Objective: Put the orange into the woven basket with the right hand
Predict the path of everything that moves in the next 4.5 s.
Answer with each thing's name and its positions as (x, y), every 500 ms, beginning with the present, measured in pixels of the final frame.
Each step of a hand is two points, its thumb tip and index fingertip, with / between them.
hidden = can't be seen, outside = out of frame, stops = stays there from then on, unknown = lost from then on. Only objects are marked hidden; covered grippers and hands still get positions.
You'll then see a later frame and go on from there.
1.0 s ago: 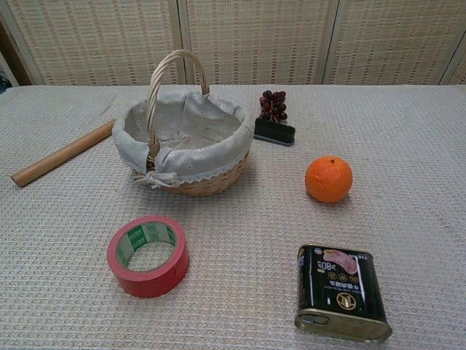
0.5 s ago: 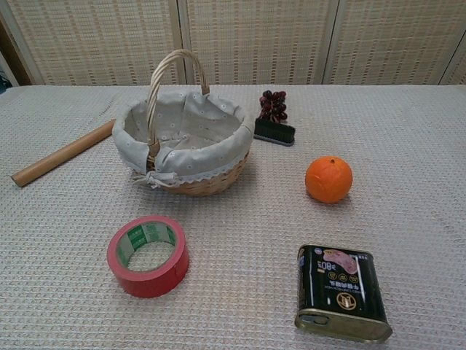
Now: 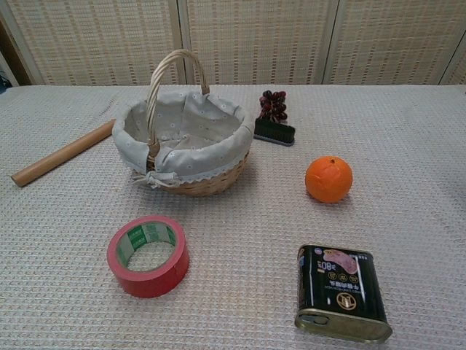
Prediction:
orange: (328, 179) (328, 179) (328, 179) (328, 179) (320, 160) (280, 98) (240, 96) (226, 108) (205, 138) (202, 146)
right robot hand: outside (369, 205)/(350, 133) (334, 196)/(322, 131) (314, 203)/(308, 143) (302, 179)/(298, 132) (256, 116)/(258, 77) (218, 110)/(223, 65) (208, 116)/(214, 52) (211, 112)/(215, 43) (347, 123)/(327, 43)

